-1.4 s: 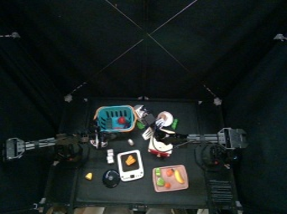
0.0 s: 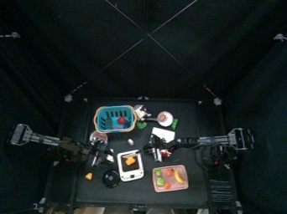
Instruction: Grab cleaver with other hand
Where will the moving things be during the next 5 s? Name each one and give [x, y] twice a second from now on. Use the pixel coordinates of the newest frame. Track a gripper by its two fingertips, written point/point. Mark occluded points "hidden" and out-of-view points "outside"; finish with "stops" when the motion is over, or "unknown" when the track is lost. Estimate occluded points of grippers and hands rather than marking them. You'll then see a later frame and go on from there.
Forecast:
robot's left gripper: [116, 155]/[113, 164] [120, 152]/[118, 162] [123, 153]/[121, 163] [123, 151]/[122, 160] [123, 155]/[122, 161] [123, 161]/[122, 166] [123, 161]/[122, 166] [123, 160]/[123, 165] [121, 156]/[121, 161] [119, 152]/[119, 157] [118, 148]/[118, 153]
robot's right gripper: [142, 153]/[142, 150] [142, 151]/[142, 148] [141, 152]/[141, 149] [140, 152]/[140, 149] [139, 153]/[139, 149] [138, 155]/[138, 152] [136, 153]/[136, 150] [136, 151]/[136, 148] [139, 154]/[139, 146] [144, 157]/[144, 148] [146, 167]/[145, 157]

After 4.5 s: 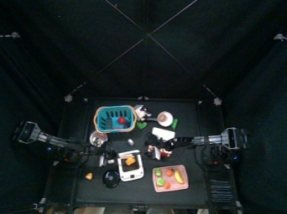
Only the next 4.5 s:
robot's right gripper: [144, 157]/[144, 147] [146, 167]/[145, 157] [137, 168]/[137, 158] [135, 168]/[135, 158] [134, 170]/[134, 161] [134, 172]/[134, 163] [132, 171]/[133, 161] [132, 169]/[134, 160] [132, 171]/[135, 162] [131, 173]/[133, 163]

